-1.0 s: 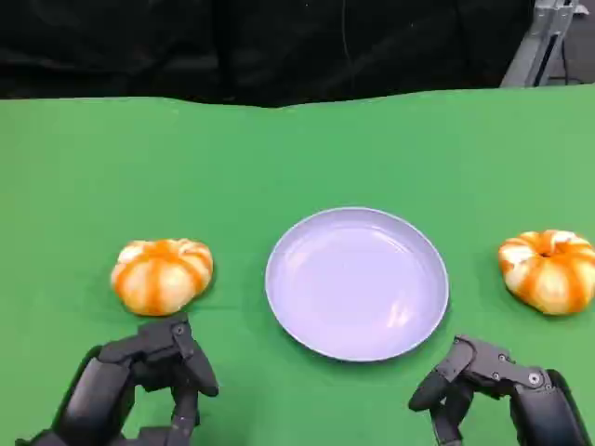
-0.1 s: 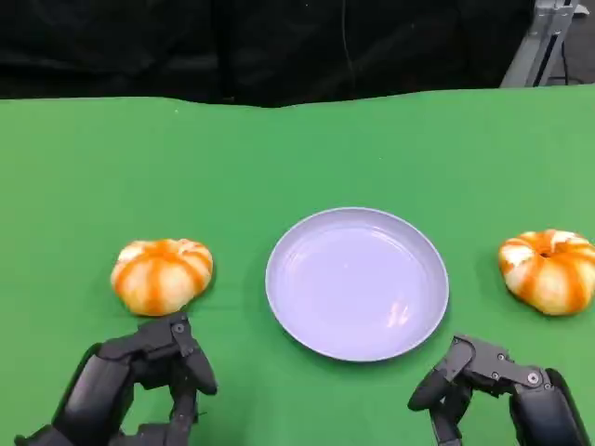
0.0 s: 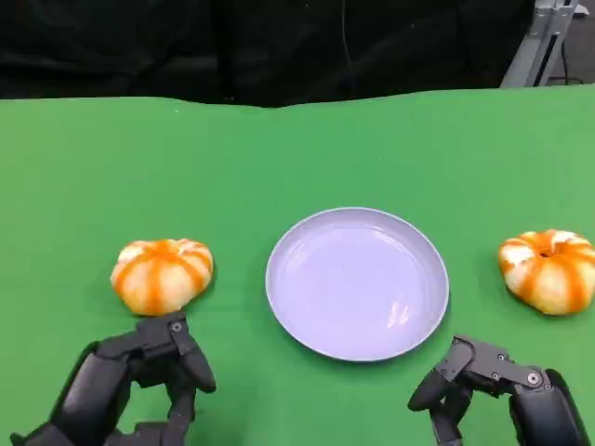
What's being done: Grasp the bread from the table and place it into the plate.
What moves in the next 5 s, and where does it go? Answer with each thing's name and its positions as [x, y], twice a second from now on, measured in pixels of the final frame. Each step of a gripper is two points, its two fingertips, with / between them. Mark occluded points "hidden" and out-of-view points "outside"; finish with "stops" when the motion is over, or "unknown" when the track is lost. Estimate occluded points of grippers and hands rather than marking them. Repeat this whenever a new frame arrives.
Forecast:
orange striped bread: [162, 276] [162, 276] [162, 276] [165, 274] [192, 268] [254, 256] [317, 244] [347, 265] [354, 301] [353, 302] [347, 306]
left gripper: [183, 384]/[212, 389] [204, 368]/[218, 279] [167, 318]/[183, 225] [169, 308]/[185, 236] [192, 298]/[211, 241] [248, 289]/[271, 234] [305, 280]/[330, 228] [332, 290]/[369, 224] [339, 306]/[387, 219] [336, 298]/[384, 205] [291, 308]/[316, 244]
right gripper: [437, 402]/[411, 406] [432, 401]/[407, 404] [429, 403]/[403, 406] [428, 406]/[403, 409] [428, 409]/[402, 412] [427, 413]/[401, 417] [427, 417]/[400, 421] [426, 418]/[398, 422] stops

